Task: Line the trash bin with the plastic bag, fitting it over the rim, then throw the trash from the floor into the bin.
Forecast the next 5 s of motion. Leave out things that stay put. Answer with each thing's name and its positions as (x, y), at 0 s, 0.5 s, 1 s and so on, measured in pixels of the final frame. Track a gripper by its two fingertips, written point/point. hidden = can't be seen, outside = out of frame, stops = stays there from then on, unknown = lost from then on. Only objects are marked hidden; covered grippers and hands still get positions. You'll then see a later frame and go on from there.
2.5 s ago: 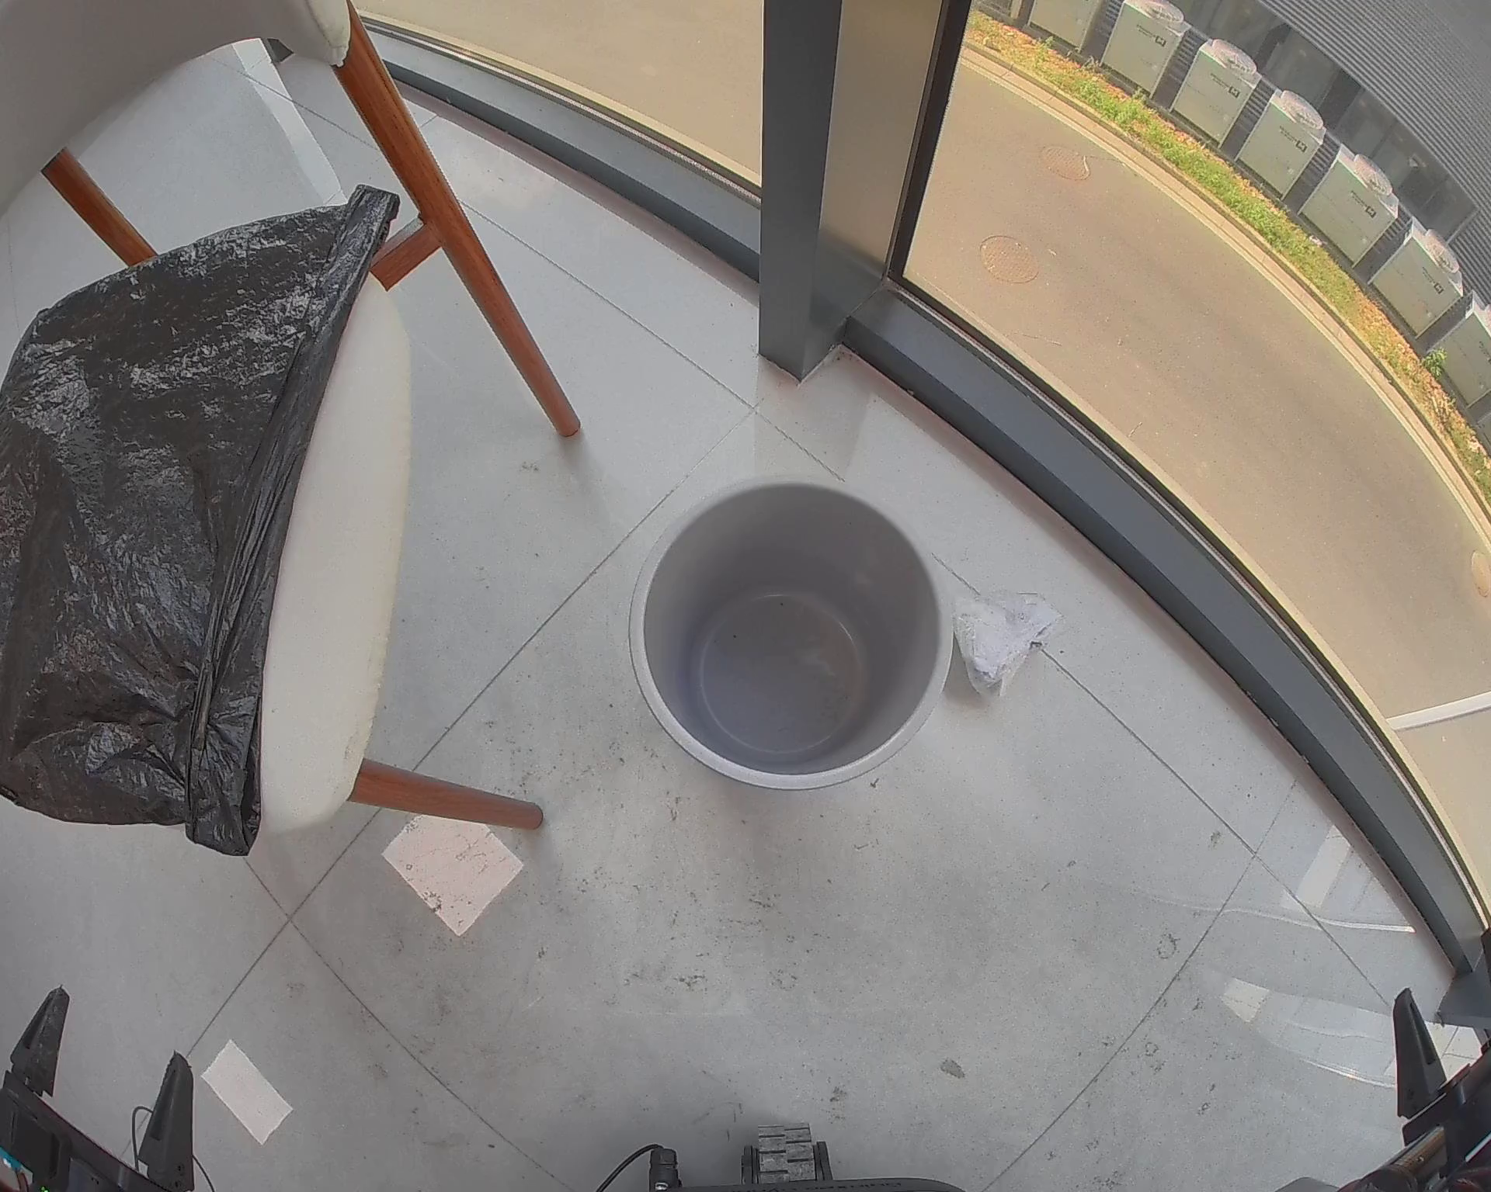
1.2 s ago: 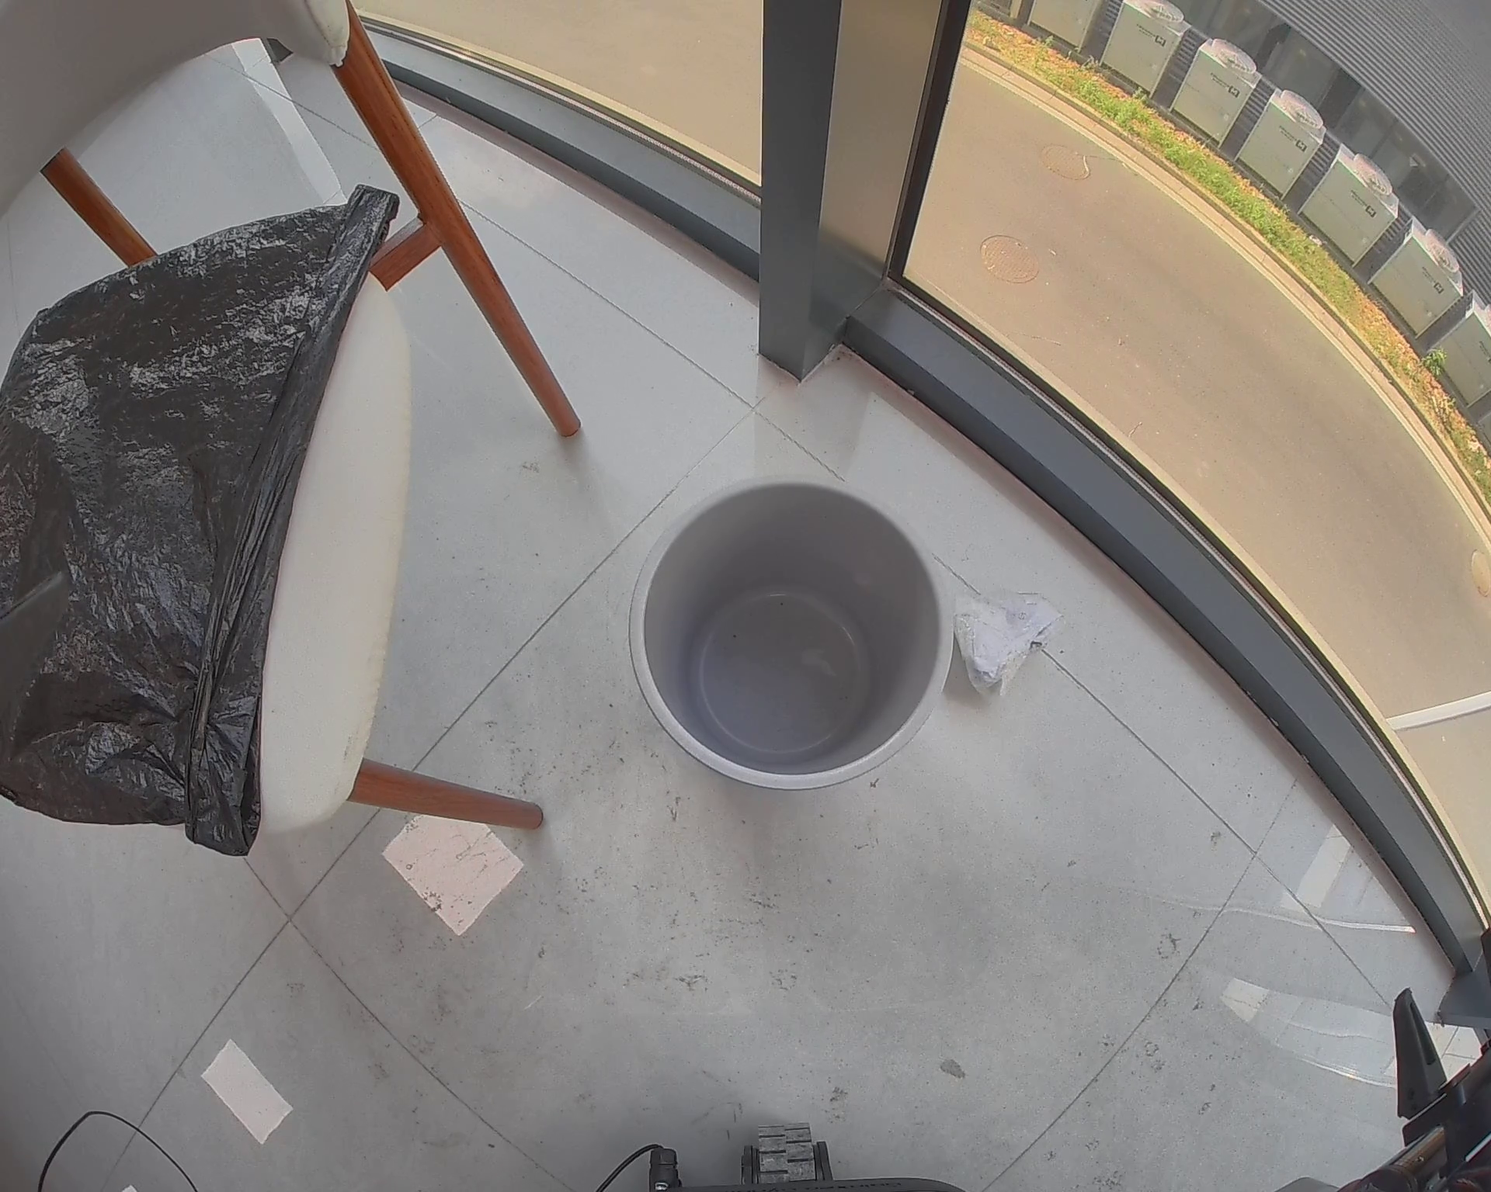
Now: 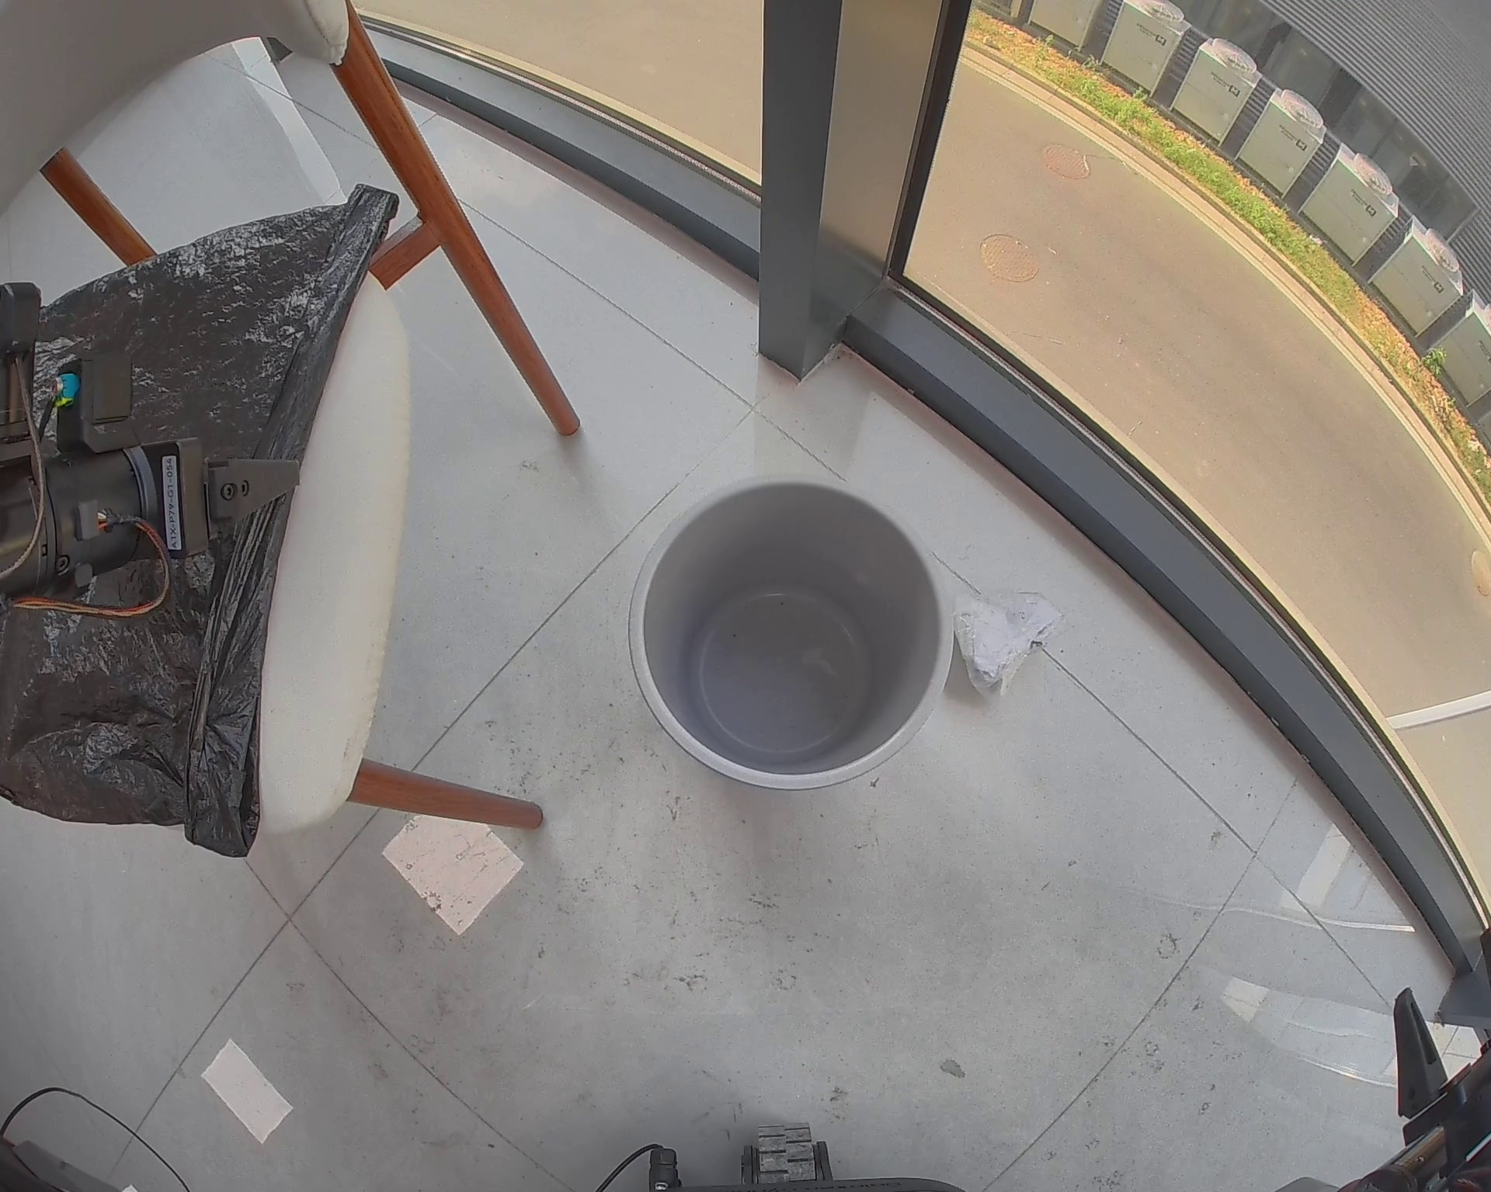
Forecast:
black plastic bag: (154, 517) (154, 517) (140, 511) (96, 485) (65, 543) (146, 587) (261, 551) (437, 458) (591, 397) (732, 405) (832, 416)
robot's left gripper: (183, 484)/(293, 476) (187, 498)/(300, 499) (231, 501)/(241, 501) (172, 477)/(179, 477) (85, 507)/(88, 503) (116, 538)/(113, 539) (257, 457)/(253, 458) (602, 228)/(604, 224) (805, 173)/(810, 170) (867, 186)/(874, 183) (1070, 176)/(1079, 172)

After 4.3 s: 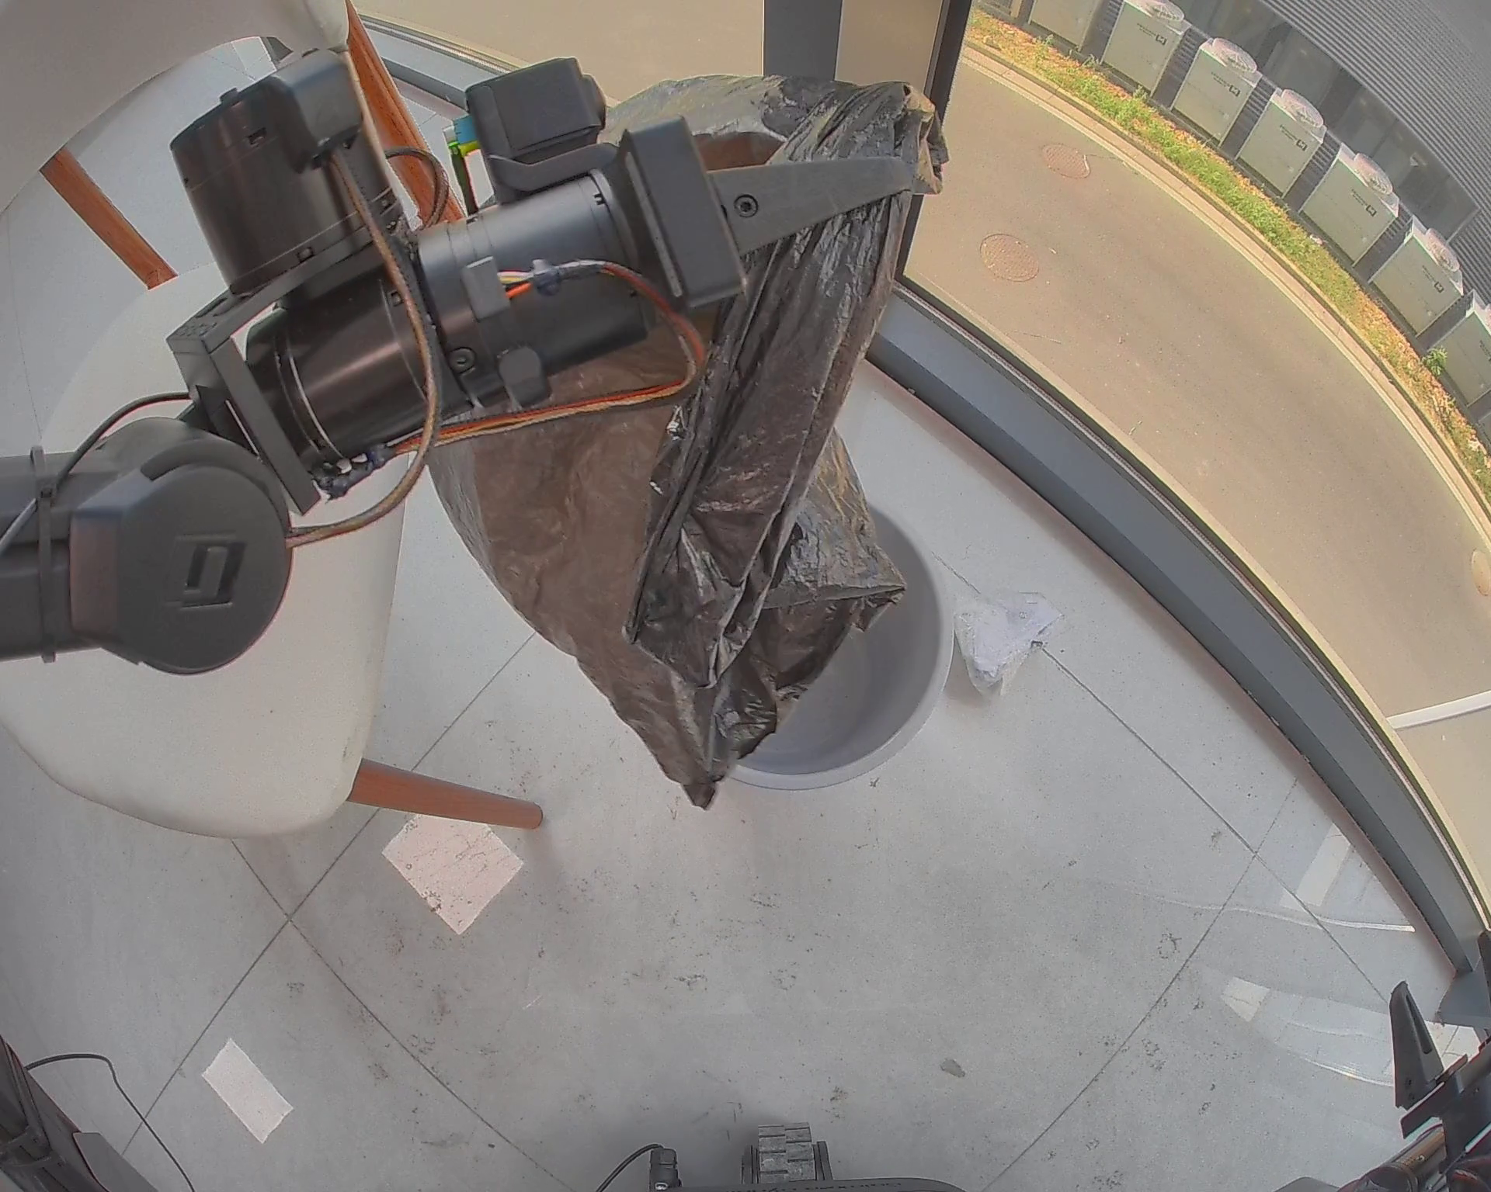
black plastic bag: (690, 405) (796, 405) (863, 464) (915, 543) (895, 597) (811, 603) (785, 598) (772, 590) (760, 583) (755, 547) (757, 495)
robot's left gripper: (890, 179)/(897, 176) (946, 174)/(955, 170) (1238, 254)/(1247, 249) (1210, 355)/(1218, 349) (923, 324)/(926, 318) (760, 317)/(763, 314) (745, 288)/(750, 284) (738, 285)/(744, 282) (738, 278)/(745, 276) (749, 276)/(756, 274) (796, 258)/(804, 256)
robot's right gripper: (1401, 989)/(1481, 943) (1401, 988)/(1481, 943) (1401, 988)/(1481, 943) (1401, 988)/(1481, 943) (1401, 988)/(1480, 943) (1401, 989)/(1481, 943) (1472, 886)/outside (1311, 725)/(1334, 727) (974, 807)/(977, 806) (820, 809)/(824, 808) (780, 647)/(785, 647)

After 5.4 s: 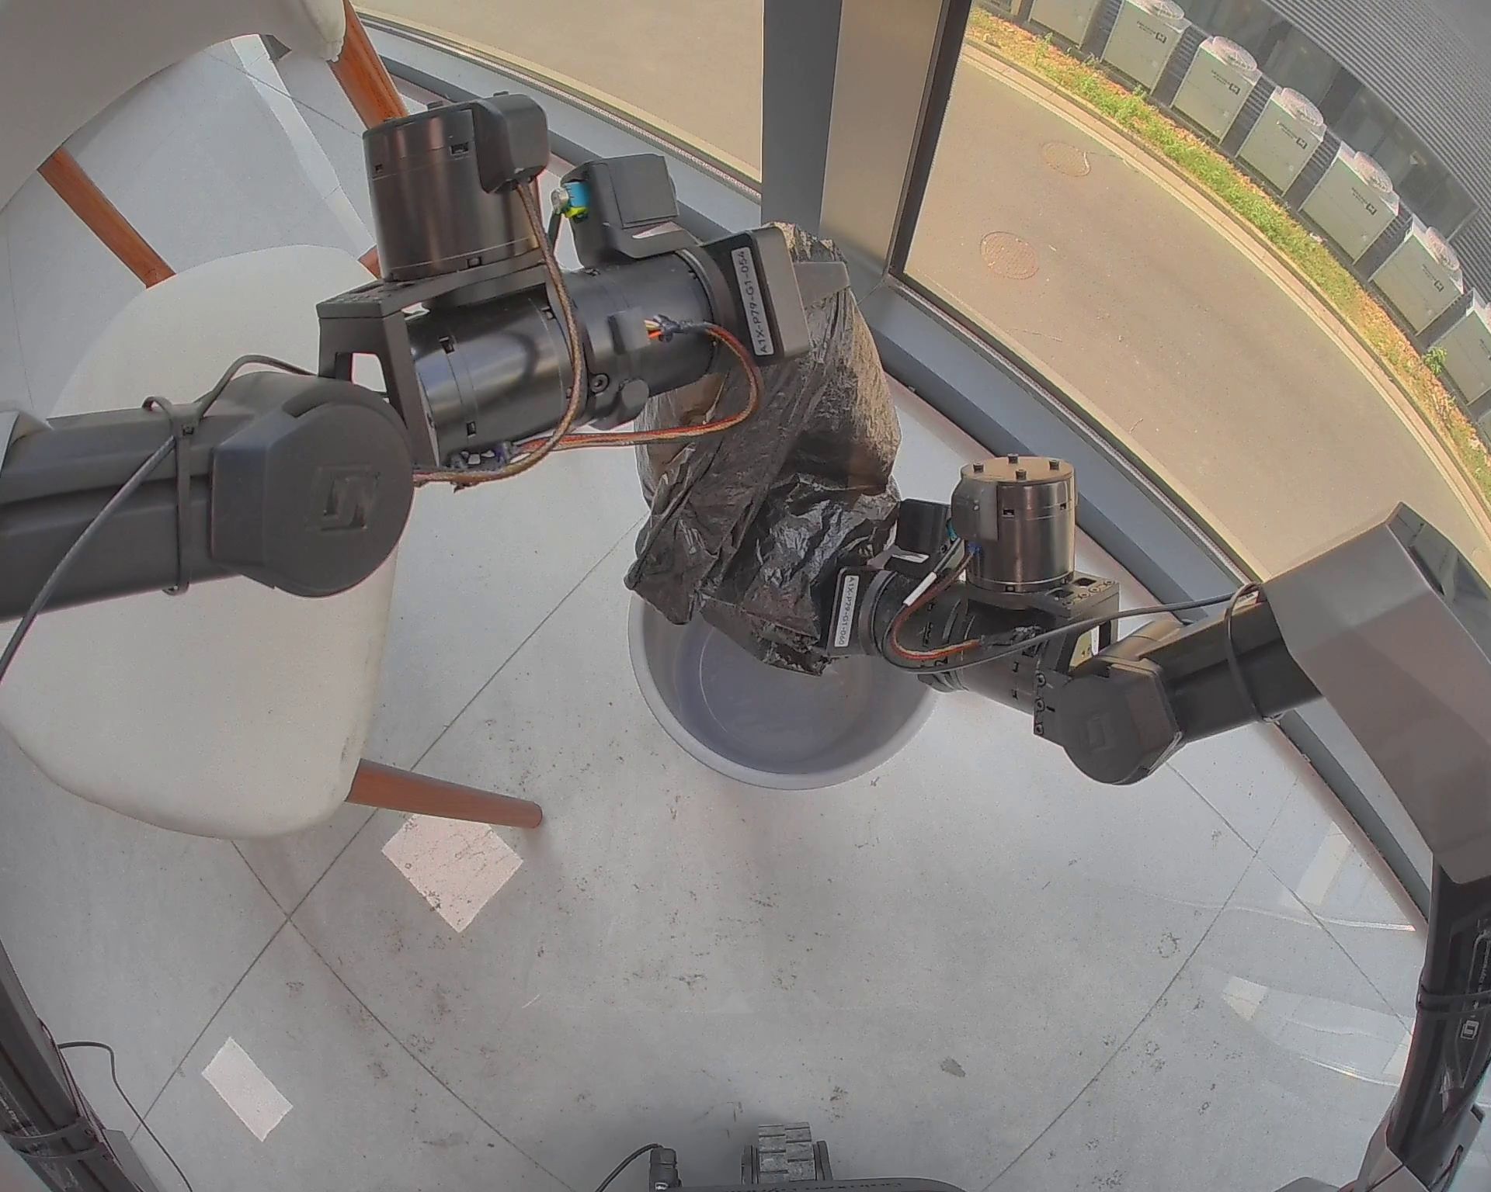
black plastic bag: (767, 461) (761, 507) (797, 569) (794, 604) (780, 631) (771, 651) (769, 657) (764, 651) (763, 636) (780, 619) (792, 630)
robot's left gripper: (833, 280)/(841, 279) (841, 346)/(849, 349) (905, 556)/(912, 562) (833, 843)/(834, 853) (718, 845)/(720, 855) (715, 829)/(718, 838) (757, 850)/(761, 859) (758, 851)/(762, 860) (774, 828)/(778, 838) (779, 729)/(811, 784) (711, 645)/(826, 781)
robot's right gripper: (800, 586)/(804, 586) (853, 634)/(858, 634) (1031, 508)/(1035, 509) (1011, 506)/(1016, 508) (975, 608)/(1074, 645) (937, 633)/(1032, 706) (817, 658)/(918, 726) (770, 606)/(865, 675) (808, 652)/(813, 656) (840, 614)/(844, 618) (830, 545)/(834, 549)

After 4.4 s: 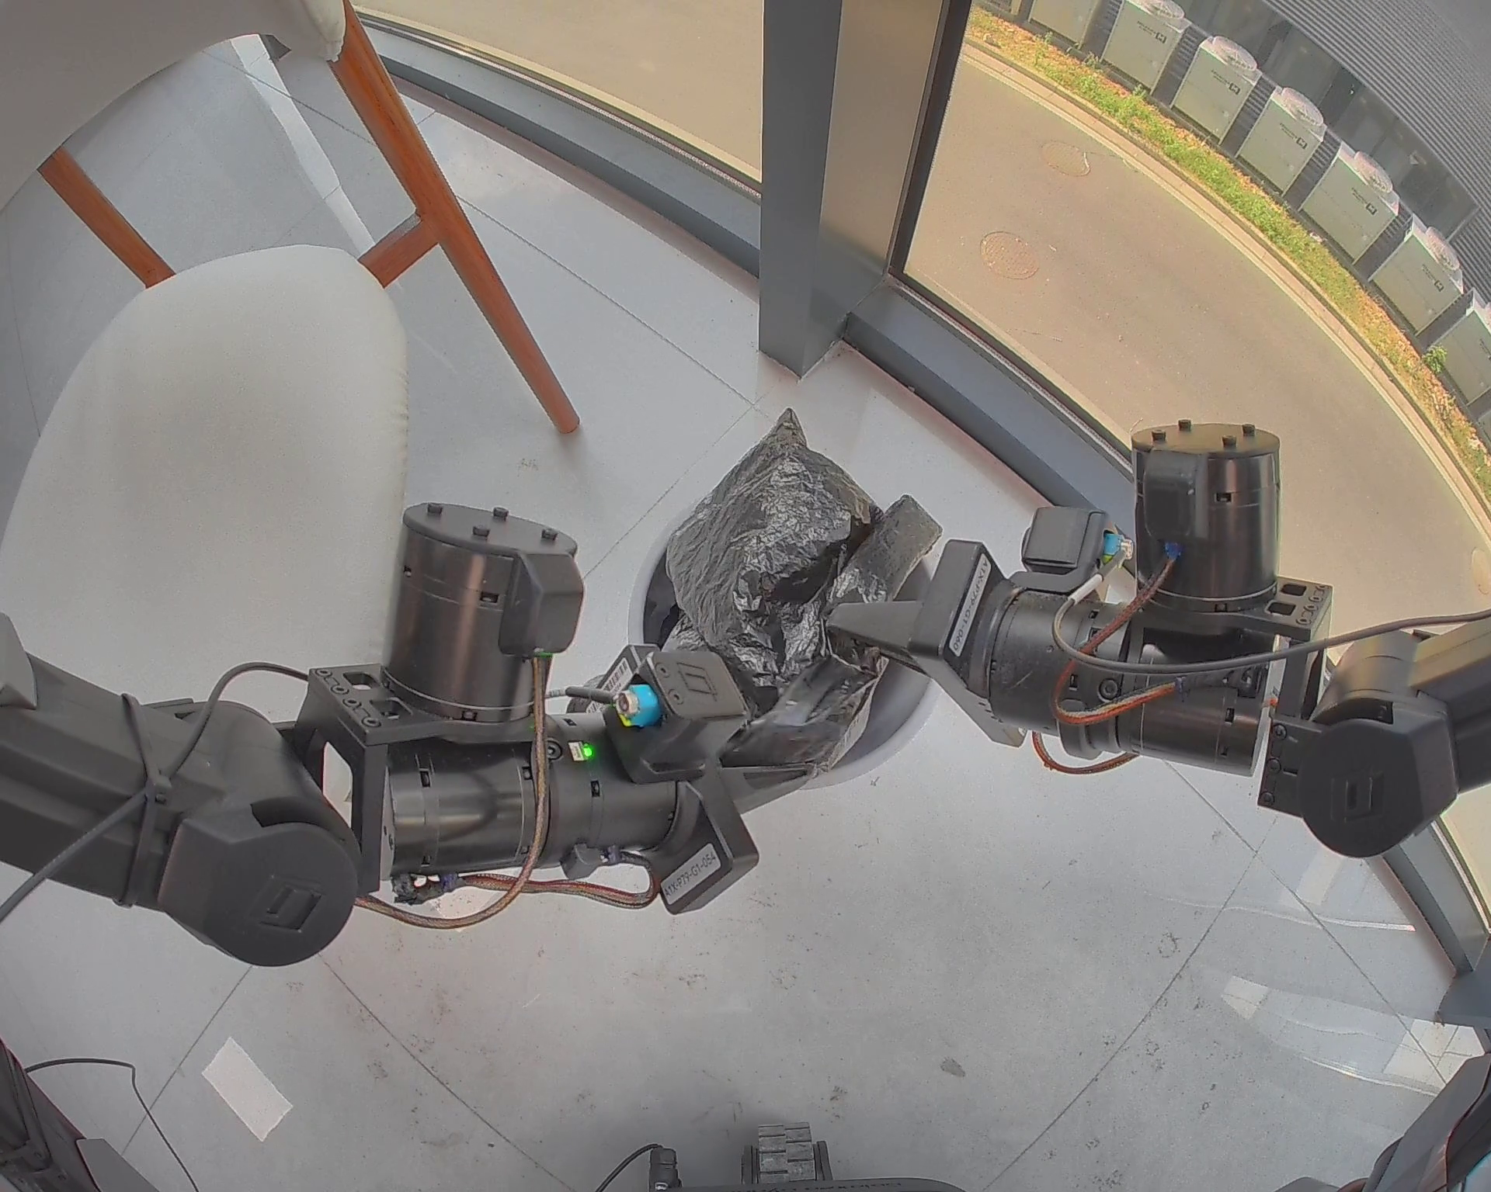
black plastic bag: (778, 617) (790, 628) (801, 638) (797, 644) (786, 640) (776, 634) (778, 639) (773, 645) (759, 643) (746, 618) (787, 555)
robot's left gripper: (794, 755)/(804, 773) (724, 655)/(831, 797) (728, 636)/(837, 753) (755, 651)/(760, 657) (759, 572)/(765, 576) (775, 574)/(781, 579) (765, 600)/(772, 605) (751, 622)/(758, 627) (746, 593)/(752, 598) (740, 572)/(747, 576) (701, 495)/(708, 499)
robot's right gripper: (834, 628)/(839, 632) (833, 554)/(837, 558) (822, 537)/(827, 542) (833, 569)/(842, 578) (870, 619)/(970, 682) (835, 654)/(943, 685) (789, 630)/(892, 648) (812, 600)/(911, 623) (789, 609)/(888, 628) (820, 625)/(825, 626) (925, 502)/(929, 503)

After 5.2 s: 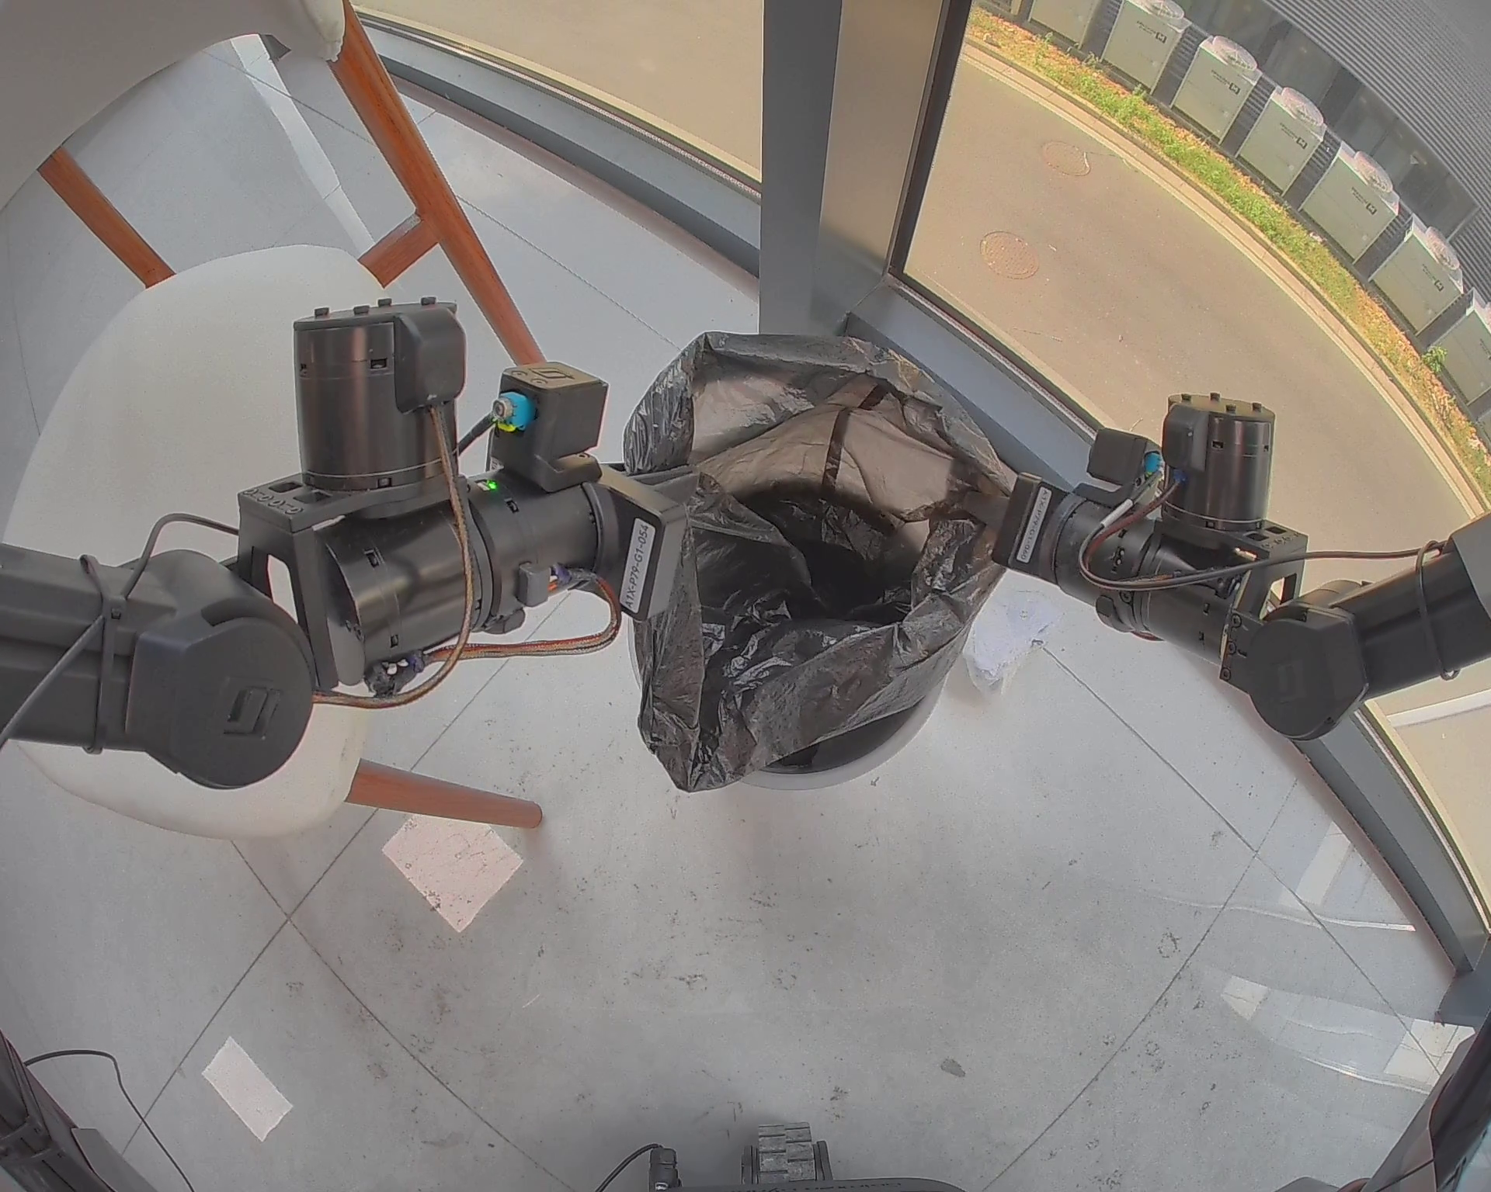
black plastic bag: (804, 547) (815, 624) (812, 638) (808, 642) (801, 628) stops
robot's left gripper: (685, 478)/(691, 481) (684, 593)/(690, 596) (690, 618)/(696, 622) (658, 545)/(664, 548) (615, 443)/(714, 485) (600, 558)/(716, 630) (564, 652)/(689, 705) (530, 737)/(652, 787) (517, 711)/(641, 751) (524, 671)/(654, 691) (550, 667)/(677, 680)
robot's right gripper: (969, 511)/(973, 513) (998, 609)/(1002, 609) (1003, 669)/(1040, 668) (1007, 660)/(1098, 659) (1028, 578)/(1117, 593) (1008, 592)/(1099, 603) (1000, 625)/(1093, 631) (939, 737)/(1036, 745) (797, 727)/(910, 792) (760, 705)/(873, 782) (808, 653)/(900, 728)

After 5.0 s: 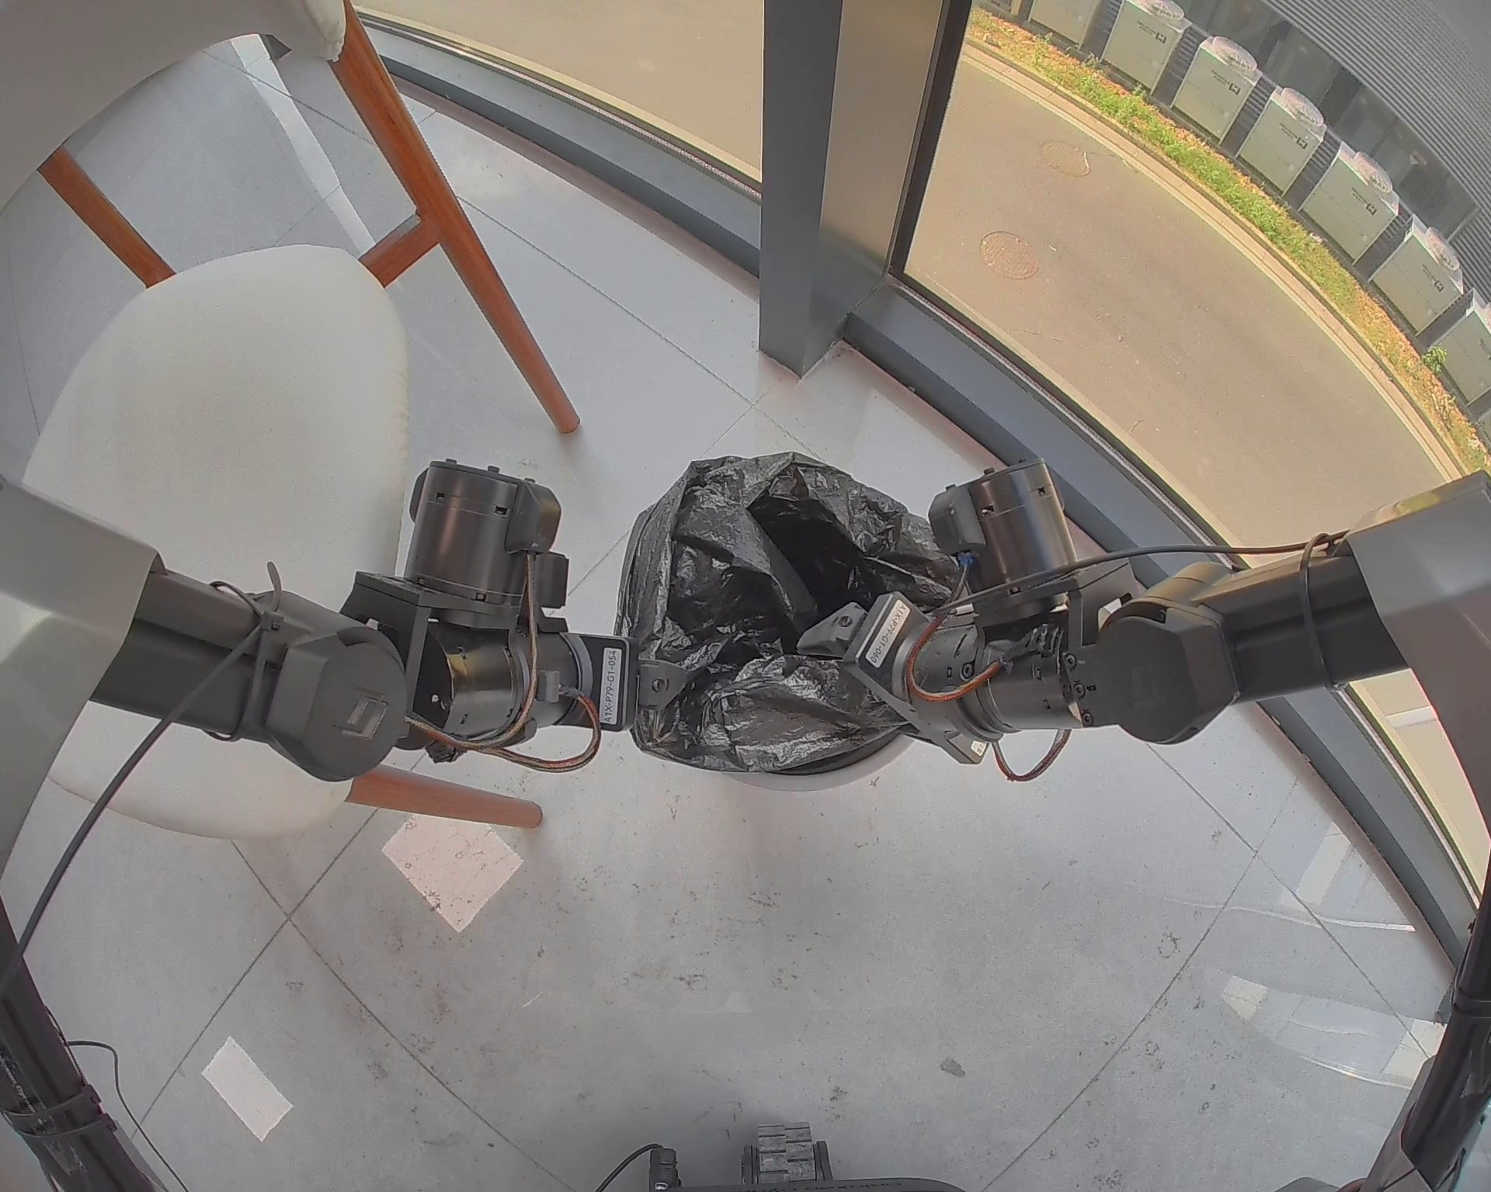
black plastic bag: (797, 619) (790, 626) (794, 659) (788, 651) stops
crumpled white paper: hidden hidden hidden hidden (1002, 638) (1002, 638) (1002, 638) (1002, 638) (1003, 646) (1004, 664) (1004, 668)
robot's left gripper: (550, 667)/(677, 680) (559, 679)/(682, 692) (554, 686)/(677, 699) (543, 727)/(665, 736) (489, 697)/(613, 700) (551, 563)/(706, 561) (505, 512)/(670, 521) (494, 488)/(657, 498) (509, 460)/(674, 463) stops
robot's right gripper: (808, 653)/(900, 728) (860, 734)/(865, 737) (897, 855)/(907, 859) (800, 849)/(933, 905) (873, 767)/(995, 838) (977, 630)/(1080, 669) (952, 579)/(1040, 624) (996, 592)/(1067, 652) (983, 626)/(1050, 684) (986, 792)/(999, 800) (1016, 821)/(1021, 823)

